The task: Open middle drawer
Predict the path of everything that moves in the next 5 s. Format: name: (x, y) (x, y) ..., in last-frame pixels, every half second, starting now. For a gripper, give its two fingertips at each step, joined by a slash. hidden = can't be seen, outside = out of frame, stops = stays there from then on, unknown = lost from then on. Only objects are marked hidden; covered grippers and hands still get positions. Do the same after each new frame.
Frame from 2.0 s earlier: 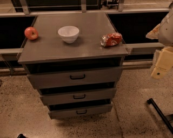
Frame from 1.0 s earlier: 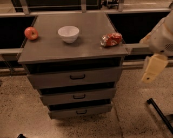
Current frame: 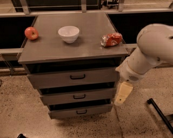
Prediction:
robot gripper: (116, 70)/(116, 105) (106, 77)/(106, 110) (103, 80)/(103, 112) (102, 82)/(102, 112) (101, 84)/(102, 113) (101, 85)/(104, 114) (102, 87)/(106, 114) (103, 88)/(109, 112) (103, 87)/(108, 110) (102, 86)/(108, 107) (102, 87)/(108, 106)

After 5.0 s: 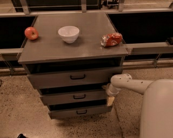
gray drawer with black handle: (78, 95) (78, 96) (79, 98) (79, 98) (79, 99) (79, 99) (79, 100) (79, 102) (79, 103) (79, 100) (79, 100)
robot gripper: (102, 87)/(108, 106) (102, 89)/(109, 109) (104, 92)/(109, 111) (103, 91)/(112, 113) (104, 92)/(112, 114) (104, 94)/(111, 113) (105, 96)/(109, 112) (105, 98)/(110, 113) (106, 100)/(110, 113) (104, 94)/(114, 118) (104, 95)/(112, 117)

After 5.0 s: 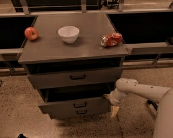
gray drawer with black handle: (79, 100) (79, 103) (80, 108) (79, 103) (79, 102) (79, 102) (79, 105) (79, 105) (79, 105) (80, 106) (80, 111)
robot gripper: (104, 95)/(112, 117) (104, 101)/(110, 116) (106, 111)/(109, 118) (104, 101)/(113, 120) (103, 99)/(114, 122) (103, 101)/(113, 122) (104, 105)/(111, 120) (103, 100)/(115, 124) (103, 101)/(113, 123) (105, 108)/(111, 121) (108, 119)/(111, 124)

